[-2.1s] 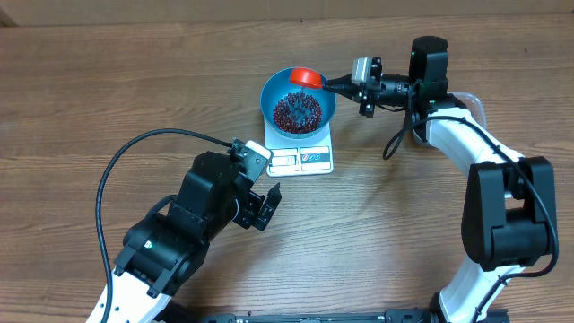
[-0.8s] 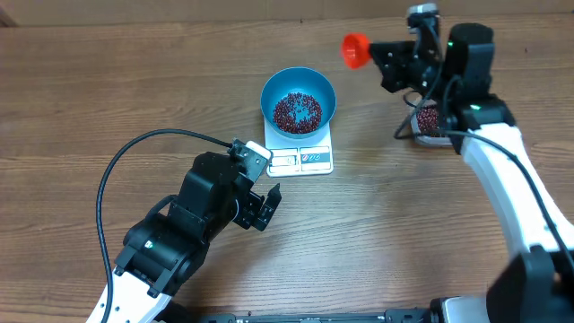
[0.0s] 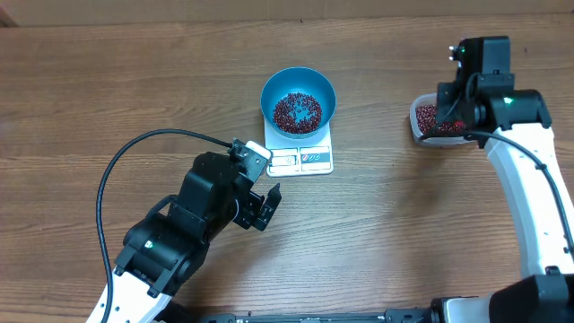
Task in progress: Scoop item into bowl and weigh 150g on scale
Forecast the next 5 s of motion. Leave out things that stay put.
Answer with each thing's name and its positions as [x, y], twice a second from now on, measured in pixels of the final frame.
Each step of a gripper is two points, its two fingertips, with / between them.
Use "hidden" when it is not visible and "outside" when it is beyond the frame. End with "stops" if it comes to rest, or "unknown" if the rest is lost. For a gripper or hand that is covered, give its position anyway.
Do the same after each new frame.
red measuring scoop: [461, 115] [470, 117] [457, 119] [450, 124] [443, 127] [444, 126] [444, 123] [440, 123] stops
robot's right gripper: [462, 99]/[462, 99] [470, 97]/[470, 97] [454, 102]/[454, 102] [446, 107]/[446, 107] [435, 112]/[435, 112] [444, 112]/[444, 112] [446, 116]/[446, 116] [440, 115]/[440, 115] [440, 115]/[440, 115] [447, 117]/[447, 117] [447, 116]/[447, 116]

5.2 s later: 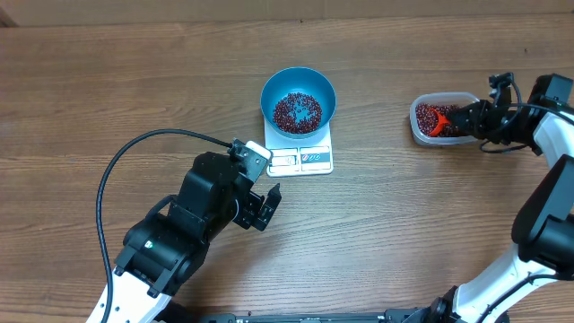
red measuring scoop: [438, 121] [443, 123] [446, 119] [449, 112] [449, 106] [432, 101] [392, 98] [363, 95] [335, 91] [319, 87] [314, 85]
robot's right gripper: [448, 117]/[448, 117] [460, 122]/[460, 122] [463, 117]/[463, 117] [475, 112]/[475, 112] [475, 108]/[475, 108] [453, 102]/[453, 102] [412, 95]/[412, 95] [380, 85]/[380, 85] [354, 83]/[354, 83] [338, 80]/[338, 80] [334, 78]/[334, 78]

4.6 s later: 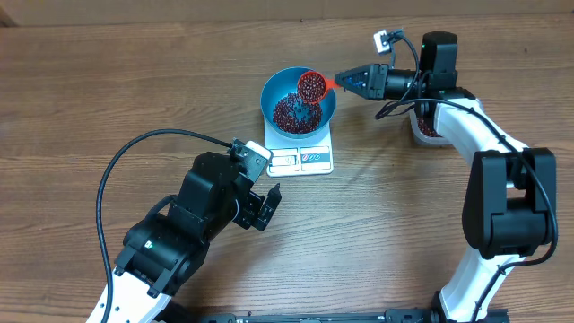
red measuring scoop: [317, 86] [314, 85] [312, 83] [309, 82] [311, 77] [313, 75] [324, 81] [343, 90] [366, 95] [408, 98] [445, 110]
robot's right gripper: [337, 79]/[337, 79] [332, 79]/[332, 79] [328, 80]/[328, 80] [325, 82]/[325, 82] [326, 80]/[326, 80] [328, 77]/[328, 77] [329, 82]/[329, 82] [346, 83]/[346, 83] [376, 89]/[376, 89] [419, 93]/[419, 93] [462, 99]/[462, 99]

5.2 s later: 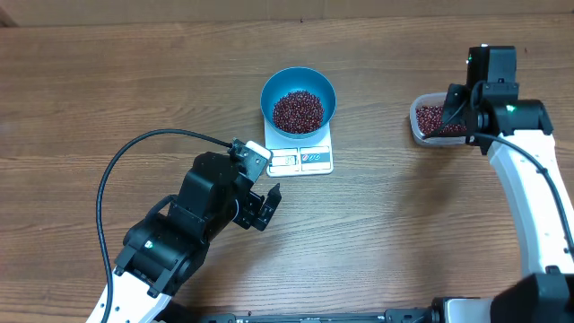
red measuring scoop: [459, 115] [448, 121] [444, 122] [435, 127] [432, 127] [435, 121] [433, 120] [431, 118] [434, 118] [437, 118] [440, 116]
robot's right gripper: [468, 103]/[468, 103] [449, 106]/[449, 106] [446, 106]/[446, 106] [430, 112]/[430, 112] [429, 113]/[429, 113] [439, 114]/[439, 114] [435, 112]/[435, 112] [434, 110]/[434, 110] [441, 111]/[441, 111] [452, 113]/[452, 113] [458, 111]/[458, 111]

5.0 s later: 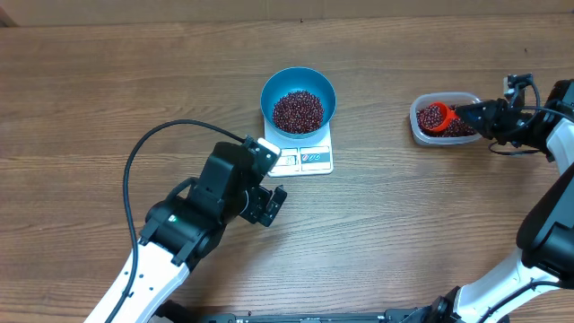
red measuring scoop: [440, 116] [440, 114] [440, 112] [441, 110] [441, 107] [441, 105] [424, 101] [394, 103] [360, 109] [337, 105] [317, 100]
robot's left gripper: [238, 164]/[279, 190] [242, 166]/[281, 191] [241, 156]/[280, 181] [244, 147]/[284, 172] [245, 145]/[286, 169] [246, 144]/[286, 168] [252, 140]/[292, 165] stops
robot's right gripper: [458, 111]/[458, 111] [457, 110]/[457, 110] [457, 110]/[457, 110] [465, 108]/[465, 108] [466, 105]/[466, 105] [465, 104]/[465, 104] [446, 99]/[446, 99] [415, 100]/[415, 100] [379, 104]/[379, 104] [358, 97]/[358, 97] [333, 91]/[333, 91]

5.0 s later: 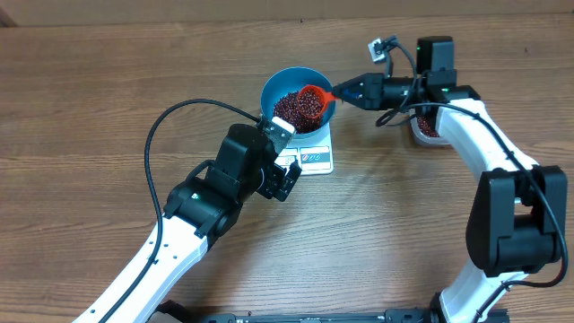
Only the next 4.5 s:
red measuring scoop: [317, 100] [317, 90] [317, 87] [317, 86] [317, 85] [317, 87] [316, 88] [316, 90] stops

